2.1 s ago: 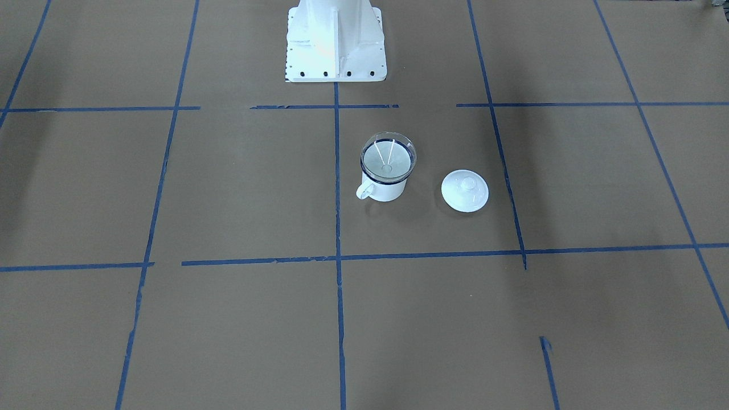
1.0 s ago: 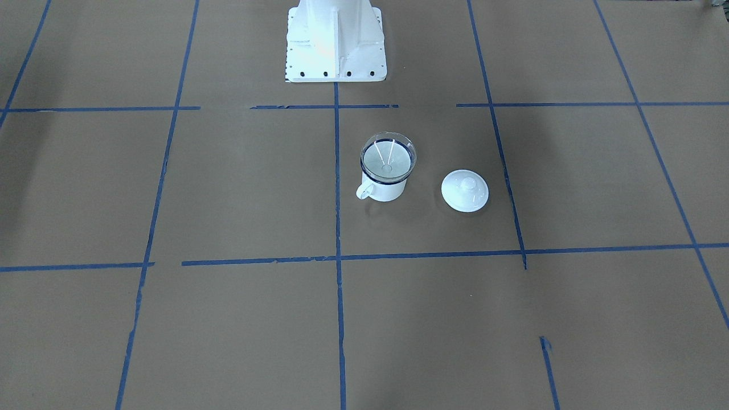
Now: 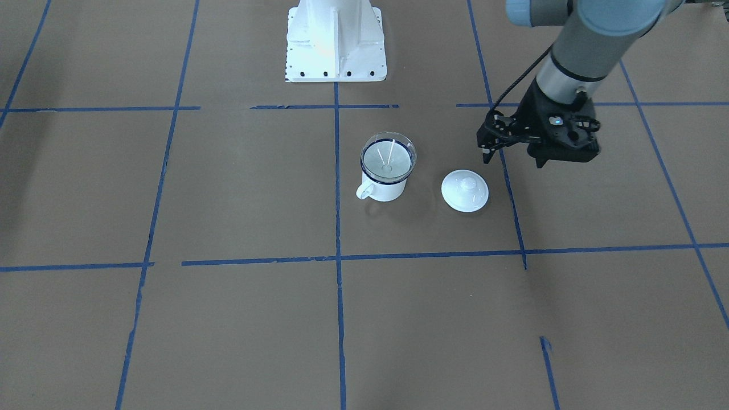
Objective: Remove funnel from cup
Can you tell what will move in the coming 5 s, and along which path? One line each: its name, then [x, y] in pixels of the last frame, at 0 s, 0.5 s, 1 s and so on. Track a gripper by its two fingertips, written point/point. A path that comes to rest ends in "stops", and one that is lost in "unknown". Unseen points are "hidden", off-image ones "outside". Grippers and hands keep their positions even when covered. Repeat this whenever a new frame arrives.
clear plastic funnel: [388, 159] [388, 159] [388, 159] [388, 159] [387, 153] [401, 147] [431, 191] [463, 256] [483, 299] stops
robot's left gripper: [537, 166]/[489, 161] [481, 158]/[436, 152] [435, 155]/[395, 151] [423, 157]/[398, 155] [411, 154]/[409, 154] [428, 150]/[426, 150] [460, 153]/[458, 153] [486, 237]/[483, 237] [524, 314]/[522, 314] [517, 320]/[515, 320] [508, 308]/[506, 308]

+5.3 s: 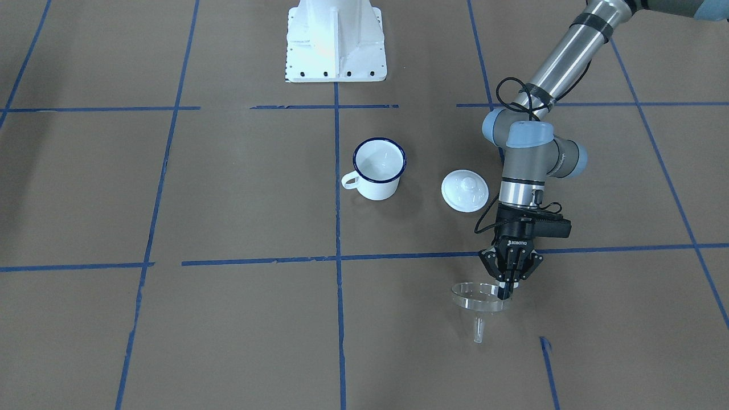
robot's left gripper: [506, 301]/[504, 301] [506, 296]/[500, 296] [515, 285]/[479, 280] [545, 231]/[505, 224] [524, 192]/[483, 189] [497, 184]/[457, 184] [489, 196]/[450, 196] [490, 196]/[452, 197] [493, 192]/[456, 193] [488, 189]/[455, 190] [480, 187]/[453, 187]

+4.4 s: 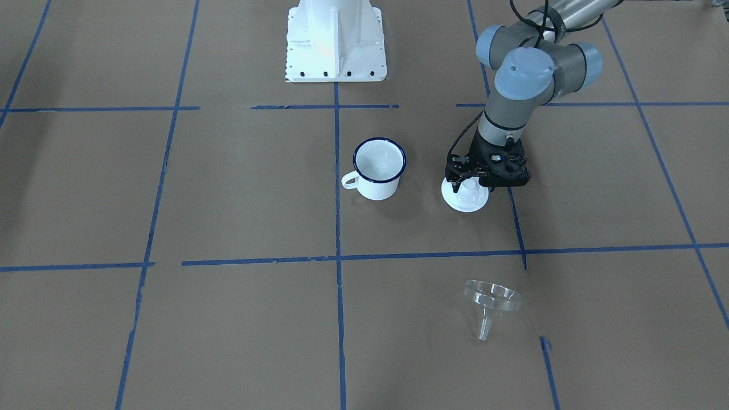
white round lid: [465, 190] [465, 190] [464, 190] [462, 189] [465, 169] [435, 159] [405, 148] [389, 146] [385, 150] [381, 154] [379, 156]
robot's left gripper: [490, 190]/[456, 191] [482, 187]/[453, 188] [473, 185]/[455, 185] [473, 184]/[458, 184] [484, 158]/[468, 158] [460, 121]/[443, 122] [414, 124]/[397, 125] [397, 145]/[380, 147] [391, 148]/[375, 150] stops

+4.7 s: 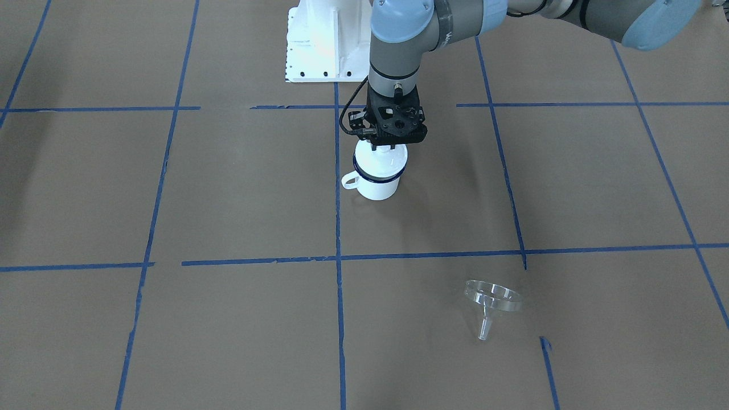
robot's left gripper: [391, 148]/[375, 149] [389, 147]/[373, 148] [390, 147]/[373, 149] [404, 142]/[364, 145] [402, 139]/[360, 141] [390, 134]/[349, 134] [386, 133]/[346, 131] [387, 134]/[347, 132] [386, 133]/[346, 132] [385, 129]/[345, 126] [424, 123]/[380, 118]

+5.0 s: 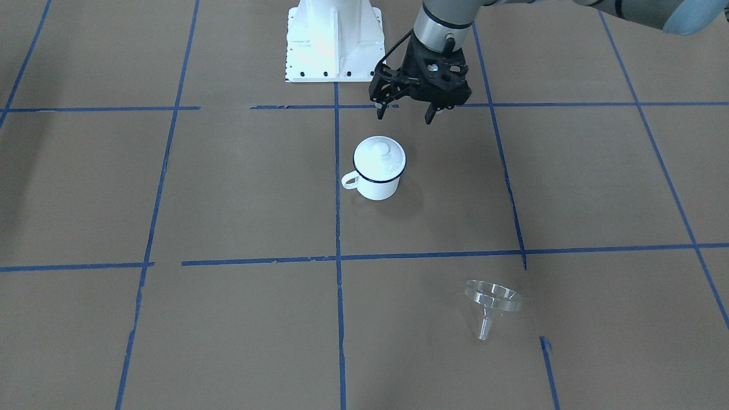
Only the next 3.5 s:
robot's left gripper: [424, 123]/[380, 118] [519, 161]/[469, 152] [700, 207]/[642, 192] outside outside stops

